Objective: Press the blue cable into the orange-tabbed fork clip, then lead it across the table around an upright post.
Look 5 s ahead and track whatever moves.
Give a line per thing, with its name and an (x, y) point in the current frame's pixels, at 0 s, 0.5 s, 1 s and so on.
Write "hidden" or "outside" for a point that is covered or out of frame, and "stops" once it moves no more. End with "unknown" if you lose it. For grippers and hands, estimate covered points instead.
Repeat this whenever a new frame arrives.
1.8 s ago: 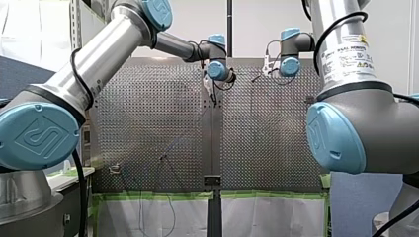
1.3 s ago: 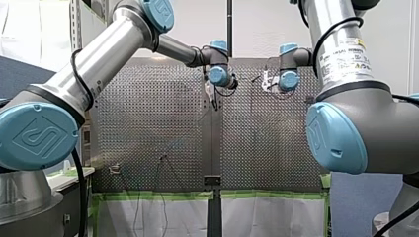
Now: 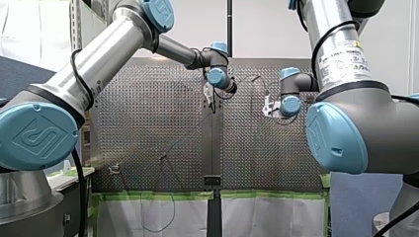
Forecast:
blue cable: (185, 139) (186, 138) (187, 138) (188, 138) (189, 137) (189, 137) (190, 137) (192, 136) (195, 134) (198, 134) (202, 133)
robot's right gripper: (285, 113) (288, 121) (293, 127) (295, 126) (297, 124) (305, 132) (307, 137) (307, 153) (308, 162) (310, 177) (312, 183)

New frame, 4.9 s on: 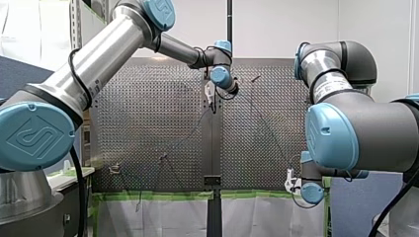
blue cable: (202, 133) (202, 134) (203, 134) (204, 136) (204, 135) (204, 132) (204, 130) (205, 127) stops
robot's left gripper: (235, 89) (232, 89) (229, 87) (229, 87) (228, 83) (230, 71) (234, 66) (237, 67) stops

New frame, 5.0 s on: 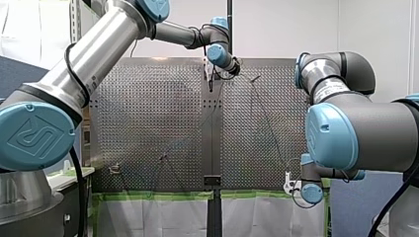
blue cable: (206, 124) (207, 124) (208, 124) (208, 126) (208, 128) (209, 131) (209, 133) (209, 137) (209, 146) (208, 153) (207, 163)
robot's left gripper: (237, 69) (244, 68) (244, 67) (244, 67) (244, 73) (244, 76) (244, 77) (243, 77) (235, 89) (229, 98) (218, 101)
robot's right gripper: (308, 186) (307, 186) (307, 186) (307, 186) (307, 186) (307, 186) (307, 186) (307, 185) (307, 185) (302, 176) (296, 158)

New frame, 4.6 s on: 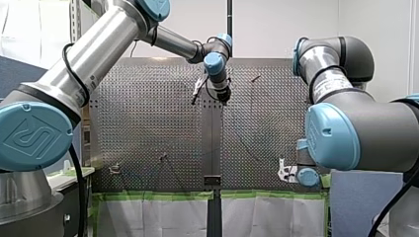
blue cable: (208, 154) (207, 165) (208, 173) (208, 172) (207, 170) (207, 168) (206, 165) (205, 163) (204, 162) (202, 161) (200, 160)
robot's left gripper: (226, 99) (216, 100) (218, 100) (226, 101) (235, 100) (238, 98) (243, 88) (248, 86) (252, 78) (253, 73) (253, 66)
robot's right gripper: (300, 172) (295, 153) (290, 129) (288, 103) (289, 82) (291, 68) (292, 64) (290, 56) (286, 54) (280, 51) (275, 50)

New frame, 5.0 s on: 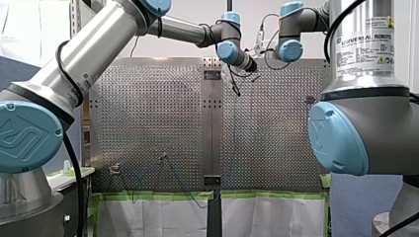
robot's left gripper: (253, 66) (248, 68) (241, 69) (242, 64) (241, 59) (239, 64) (238, 68) (237, 86) (236, 94) stops
robot's right gripper: (275, 50) (273, 49) (273, 49) (275, 51) (277, 59) (280, 60) (282, 67) (284, 83) (282, 94) (282, 114) (283, 125)

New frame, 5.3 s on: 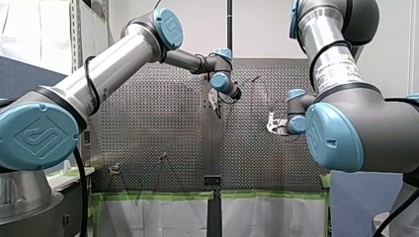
blue cable: (203, 156) (205, 152) (207, 148) (208, 144) (208, 140) (209, 137) (210, 134) stops
robot's right gripper: (284, 129) (291, 136) (293, 146) (295, 153) (296, 162) (296, 166) (300, 174) (306, 175) (311, 181) stops

